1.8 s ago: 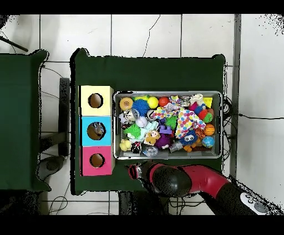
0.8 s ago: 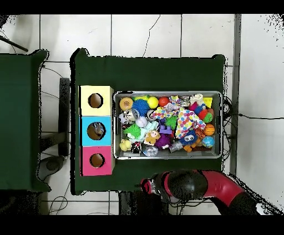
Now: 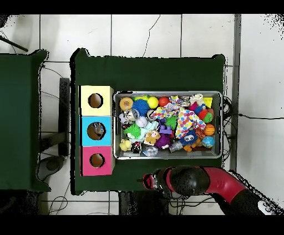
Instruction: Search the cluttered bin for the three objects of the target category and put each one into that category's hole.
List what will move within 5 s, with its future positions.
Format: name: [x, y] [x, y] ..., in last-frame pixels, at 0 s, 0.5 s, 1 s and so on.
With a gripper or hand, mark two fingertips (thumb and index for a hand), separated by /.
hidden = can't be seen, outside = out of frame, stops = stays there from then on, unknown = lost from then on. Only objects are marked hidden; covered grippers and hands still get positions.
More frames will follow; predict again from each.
gripper: [143, 177]/[151, 175] [144, 174]/[152, 173] [144, 175]/[152, 174] [146, 175]/[153, 174] [144, 174]/[152, 173] [141, 176]/[149, 175] [139, 175]/[147, 174] [140, 167]/[148, 167] [141, 164]/[148, 164] [141, 162]/[148, 162] [140, 162]/[147, 162]

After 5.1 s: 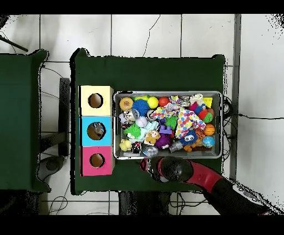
purple bowl: hidden [9, 47] hidden hidden [0, 141] stops
human hand: outside [24, 41]/[28, 54] [7, 92]/[9, 102] [0, 136]/[2, 144] outside outside outside outside outside outside outside
gripper: [140, 162]/[147, 162] [141, 161]/[148, 161] [148, 159]/[155, 159] [153, 157]/[160, 158] [151, 155]/[159, 156] [149, 155]/[157, 156] [152, 157]/[159, 160] [157, 157]/[165, 162] [160, 151]/[168, 155] [161, 149]/[168, 154] [160, 146]/[167, 151]

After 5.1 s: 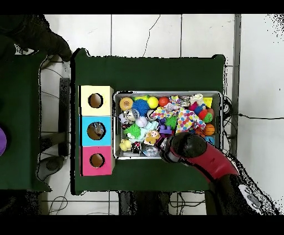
gripper: [160, 146]/[167, 151] [159, 145]/[166, 150] [160, 148]/[168, 153] [165, 147]/[173, 151] [168, 146]/[175, 151] [166, 146]/[174, 151] [164, 146]/[171, 150] [159, 145]/[167, 149] [158, 143]/[165, 148] [158, 138]/[164, 144] [160, 138]/[166, 146]

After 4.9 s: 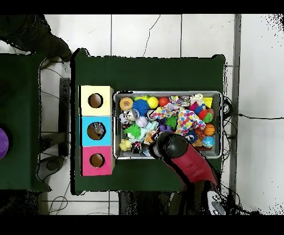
gripper: [160, 138]/[166, 146] [167, 142]/[173, 149] [174, 144]/[180, 151] [174, 144]/[180, 151] [171, 143]/[177, 150] [171, 144]/[178, 151] [168, 148]/[174, 154] [165, 149]/[172, 155] stops

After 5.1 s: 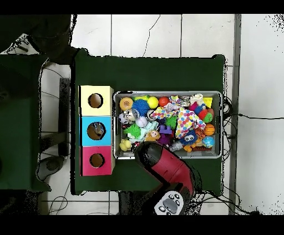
gripper: [166, 148]/[172, 155] [167, 146]/[173, 153] [165, 147]/[171, 153] [162, 147]/[168, 153] [163, 147]/[168, 153] [163, 148]/[168, 154] [163, 147]/[168, 153] [159, 147]/[165, 153] [158, 147]/[164, 153] [158, 147]/[163, 153] [155, 147]/[160, 153]

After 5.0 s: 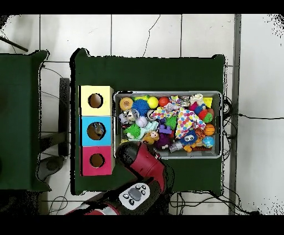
gripper: [155, 147]/[160, 153] [154, 148]/[160, 154] [157, 149]/[157, 149] [156, 150]/[156, 150] [155, 156]/[155, 156] [155, 155]/[155, 155] [174, 141]/[174, 141] [181, 143]/[181, 143] [177, 144]/[177, 144] [176, 145]/[176, 145] [174, 143]/[174, 143]

